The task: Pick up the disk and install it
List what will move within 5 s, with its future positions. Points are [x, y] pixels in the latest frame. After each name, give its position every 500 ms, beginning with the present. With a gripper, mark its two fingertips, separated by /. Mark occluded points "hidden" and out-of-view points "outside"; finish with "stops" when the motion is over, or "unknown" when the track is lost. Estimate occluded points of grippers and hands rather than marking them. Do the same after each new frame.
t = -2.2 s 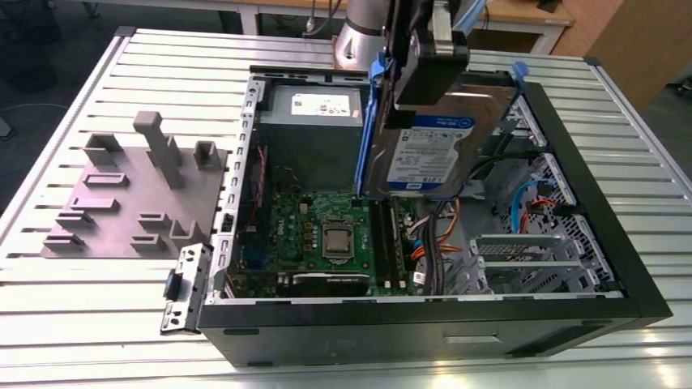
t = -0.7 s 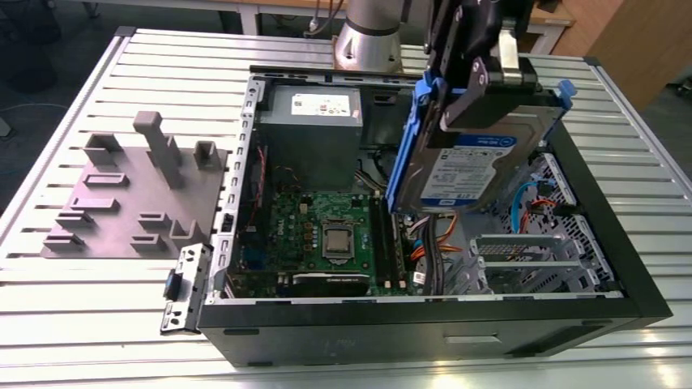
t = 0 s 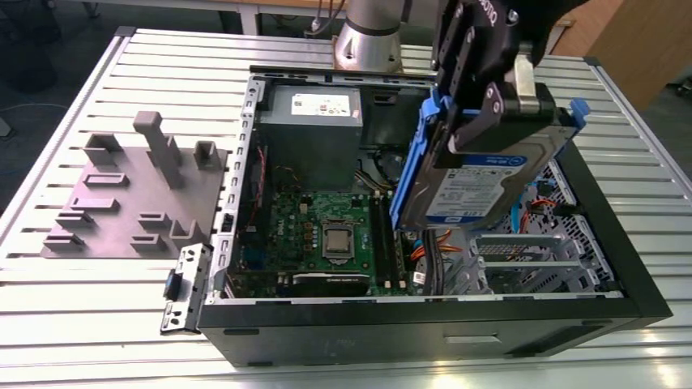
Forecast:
hard disk in blue caddy: [482, 165] [499, 171] [517, 176] [537, 179] [558, 183] [567, 187] [571, 192] [569, 197] [568, 202] [566, 206] [553, 220]
gripper: [437, 135]/[443, 160] [450, 142]/[458, 168] [473, 146]/[482, 172] [498, 149]/[508, 175] [520, 152]/[531, 179] [536, 157]/[548, 183] [544, 163]/[556, 189] [547, 168]/[559, 194] [546, 173]/[558, 200] [544, 178]/[556, 204] [542, 181]/[553, 207]

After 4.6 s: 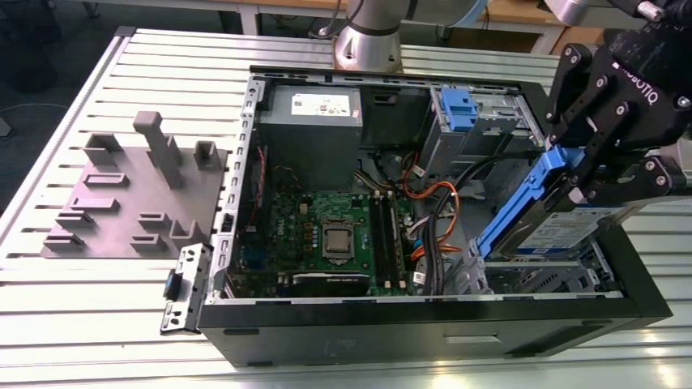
hard disk in blue caddy: [566, 207] [550, 223] [535, 238] [520, 253] [510, 263] stops
gripper: [543, 178]/[556, 205] [541, 182]/[553, 208] [539, 184]/[551, 210] [539, 185]/[551, 211] [534, 186]/[548, 219] [529, 193]/[542, 225] [527, 208]/[533, 221] [525, 219]/[525, 220] [521, 224]/[521, 225] [516, 229]/[517, 230] [512, 234]/[512, 235]

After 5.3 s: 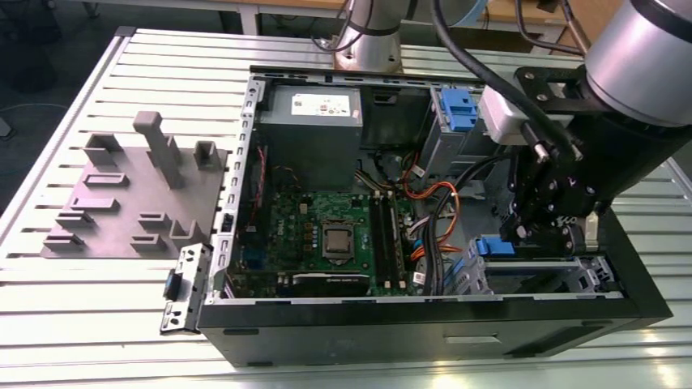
gripper: [510, 237]/[510, 237] [509, 238]/[509, 239] [509, 238]/[509, 239] [509, 238]/[509, 239] [512, 238]/[512, 239] [529, 239]/[530, 240] [545, 239]/[545, 240] [551, 233]/[551, 234] [566, 231]/[566, 232] [576, 226]/[576, 227] [573, 215]/[573, 215]

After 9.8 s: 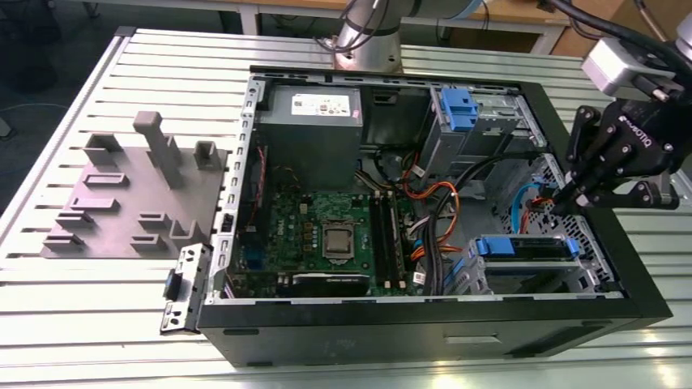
gripper: [563, 205]/[566, 210] [559, 206]/[562, 211] [557, 208]/[560, 213] [558, 213]/[560, 218] [557, 221]/[560, 226] [555, 224]/[557, 229] [553, 225]/[555, 230] stops

